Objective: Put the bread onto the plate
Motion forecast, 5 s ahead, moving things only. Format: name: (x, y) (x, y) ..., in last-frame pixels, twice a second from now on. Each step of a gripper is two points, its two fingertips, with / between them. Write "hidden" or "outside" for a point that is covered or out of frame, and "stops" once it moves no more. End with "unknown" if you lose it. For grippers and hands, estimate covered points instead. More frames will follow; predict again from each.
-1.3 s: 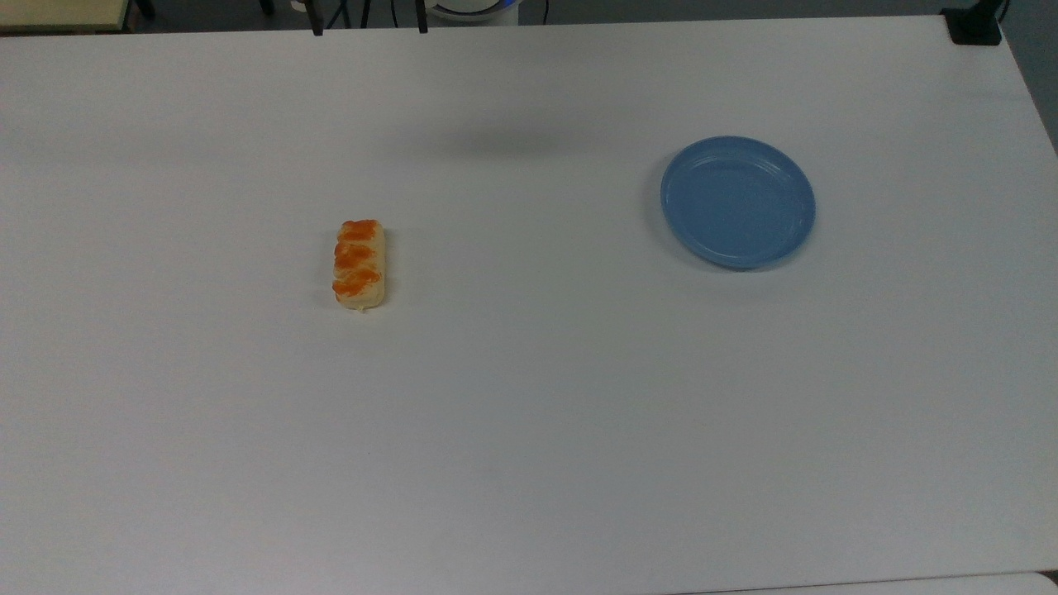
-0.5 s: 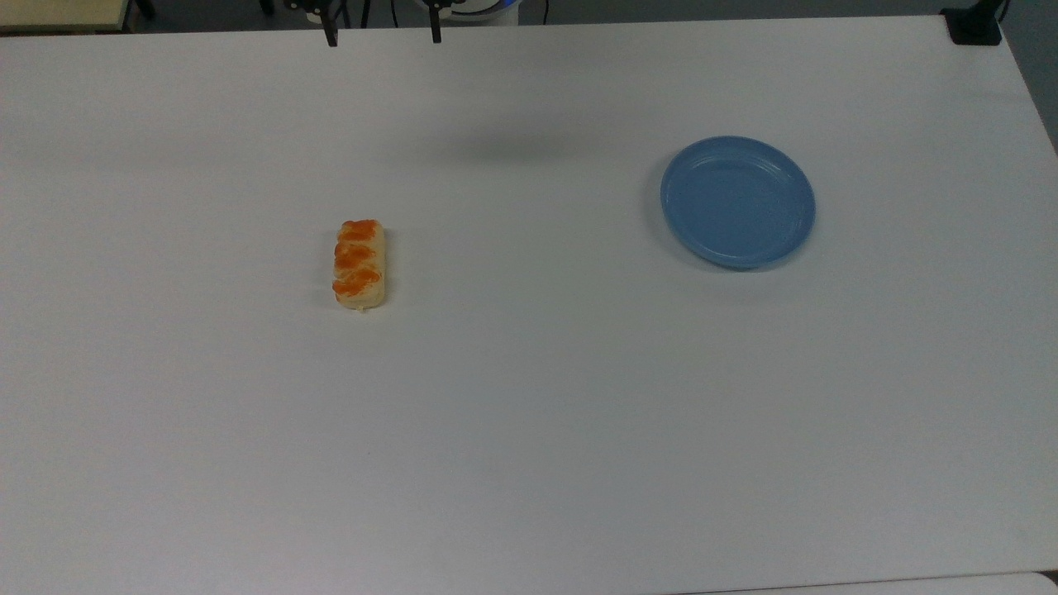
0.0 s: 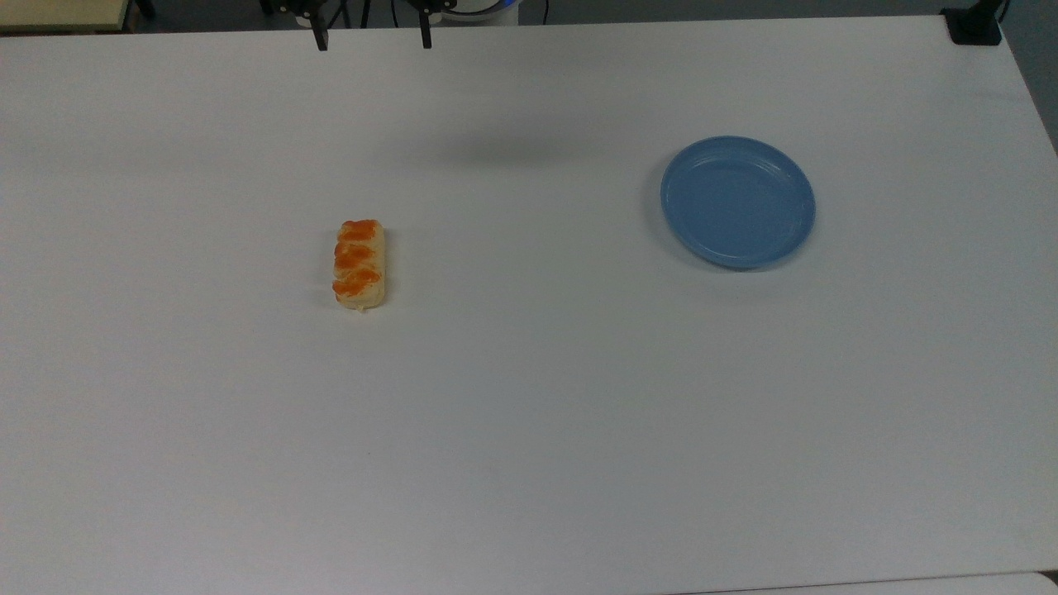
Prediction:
orange-topped bread: (359, 264) (359, 264) (359, 264) (359, 264) (359, 264) (357, 266) (366, 267) (505, 180) (632, 143) (703, 163) (733, 191)
black two-finger gripper: (322, 50)/(426, 46) (318, 50)/(422, 49) (305, 87)/(405, 88) (295, 143)/(388, 147) (297, 215)/(381, 220) (309, 256)/(375, 260) (351, 261)/(377, 265) (493, 173)/(518, 177) (624, 138)/(649, 141) (693, 159)/(718, 162) (715, 188)/(756, 189)

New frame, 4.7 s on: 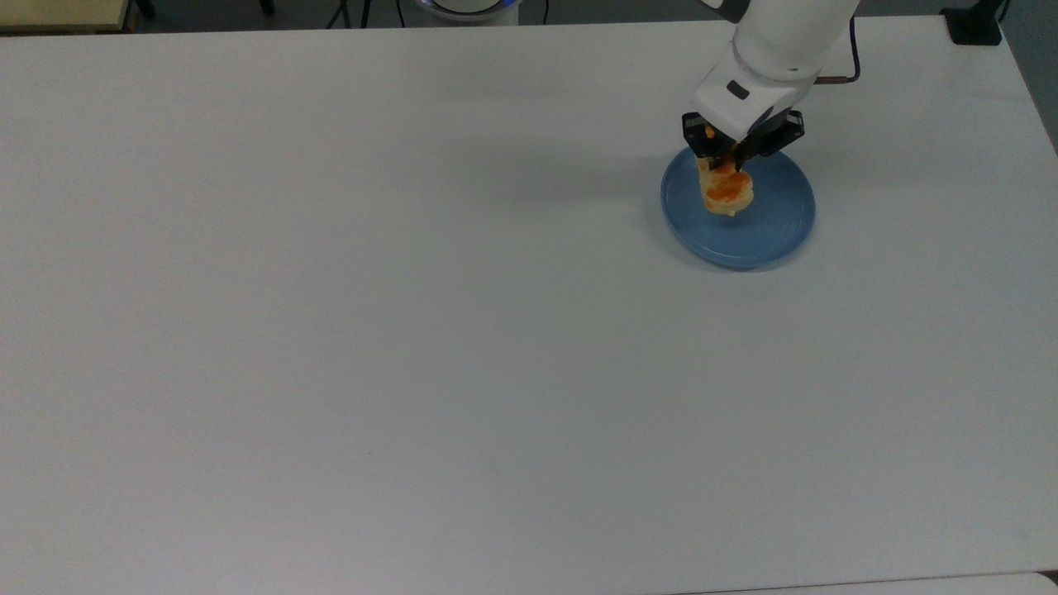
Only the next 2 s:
orange-topped bread: (722, 170) (737, 198) stops
black two-finger gripper: (712, 167)/(737, 170) (712, 192)/(760, 193) (656, 151)/(732, 162) (480, 50)/(573, 75) outside

